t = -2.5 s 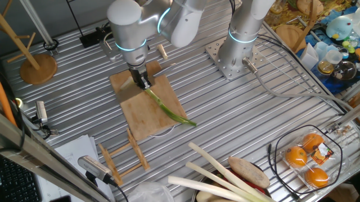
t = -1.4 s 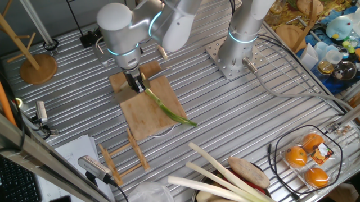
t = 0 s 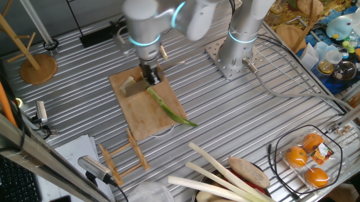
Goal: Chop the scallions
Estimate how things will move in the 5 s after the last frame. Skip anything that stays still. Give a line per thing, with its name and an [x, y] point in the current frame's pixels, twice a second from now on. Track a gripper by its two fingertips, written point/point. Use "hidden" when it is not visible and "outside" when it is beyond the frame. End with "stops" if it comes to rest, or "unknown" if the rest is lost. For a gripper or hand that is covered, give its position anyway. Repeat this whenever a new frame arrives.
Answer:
steel cleaver: [149, 82] [146, 83] [143, 84] [139, 85] [139, 85] [143, 82] [143, 80] [143, 78] [143, 76] [142, 76] [140, 77]
gripper: [152, 85]/[151, 85] [151, 86]/[151, 86] [146, 88]/[146, 88] [143, 90]/[143, 90] [143, 90]/[142, 90] [147, 87]/[147, 87] [148, 86]/[148, 86] [147, 84]/[147, 84] [146, 79]/[146, 79] stops

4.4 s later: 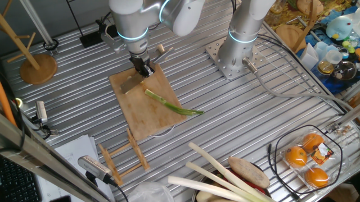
steel cleaver: [142, 75] [140, 77] [143, 80] [149, 78] [150, 78] [147, 79] [146, 81] [147, 81] [160, 80] [169, 82] [180, 80]
gripper: [145, 78]/[145, 78] [144, 79]/[144, 79] [147, 83]/[147, 83] [154, 81]/[154, 81] [155, 80]/[155, 80] [150, 82]/[150, 82] [148, 83]/[148, 83] [151, 83]/[151, 83] [167, 82]/[166, 82] [175, 84]/[175, 84] [185, 82]/[185, 82]

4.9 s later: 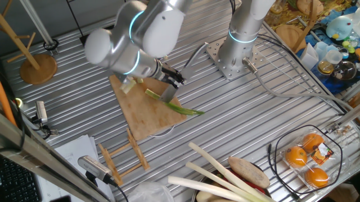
steel cleaver: [179, 80] [180, 80] [180, 81] [179, 79] [179, 78] [179, 79] [179, 79] [177, 79] [174, 80] [170, 80] [165, 79]
green scallion stalk: [173, 105] [173, 105] [173, 105] [173, 105] [173, 105] [173, 105] [172, 106] [171, 106] [168, 105] [165, 105] [164, 105]
gripper: [184, 81]/[184, 81] [185, 82]/[185, 82] [186, 81]/[185, 81] [185, 80]/[185, 80] [184, 80]/[184, 80] [184, 80]/[183, 80] [184, 80]/[184, 80] [183, 80]/[183, 80] [180, 81]/[180, 81] [176, 81]/[176, 80] [170, 81]/[170, 81]

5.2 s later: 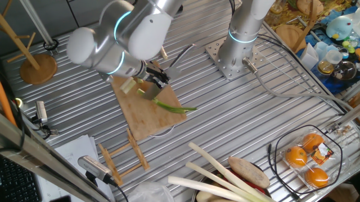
steel cleaver: [164, 78] [170, 75] [175, 75] [175, 78] [174, 81] [173, 82] [169, 85] [167, 85] [165, 82] [164, 80] [164, 84]
green scallion stalk: [164, 105] [164, 105] [164, 105] [164, 105] [164, 105] [163, 106] [156, 112] [153, 113] stops
gripper: [169, 80]/[169, 80] [174, 77]/[174, 77] [180, 75]/[180, 75] [181, 79]/[181, 79] [181, 81]/[181, 81] [179, 83]/[179, 83] [176, 85]/[176, 85] [172, 88]/[172, 88] [170, 86]/[170, 86] [169, 81]/[169, 81] [169, 84]/[169, 84]

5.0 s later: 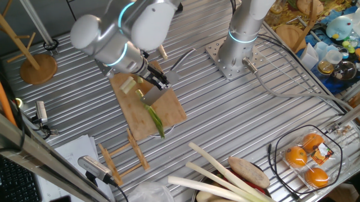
steel cleaver: [164, 84] [163, 85] [162, 86] [162, 86] [160, 85] [159, 82] [158, 78] [160, 71] [156, 71] [147, 77] [139, 81]
gripper: [169, 85]/[169, 85] [168, 87]/[168, 86] [168, 87]/[168, 87] [167, 87]/[167, 87] [166, 86]/[166, 85] [164, 82]/[164, 82] [163, 79]/[163, 78] [164, 71]/[164, 71] [165, 69]/[164, 69] [151, 79]/[151, 79] [141, 84]/[141, 84]

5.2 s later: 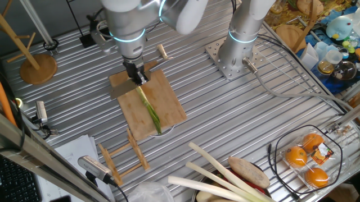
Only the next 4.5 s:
steel cleaver: [136, 83] [136, 84] [136, 85] [136, 87] [136, 88] [136, 90] [138, 92] stops
gripper: [138, 85]/[138, 85] [139, 87]/[138, 87] [139, 87]/[139, 87] [139, 91]/[138, 91] [139, 92]/[139, 91] [140, 93]/[140, 93] [140, 97]/[140, 97] stops

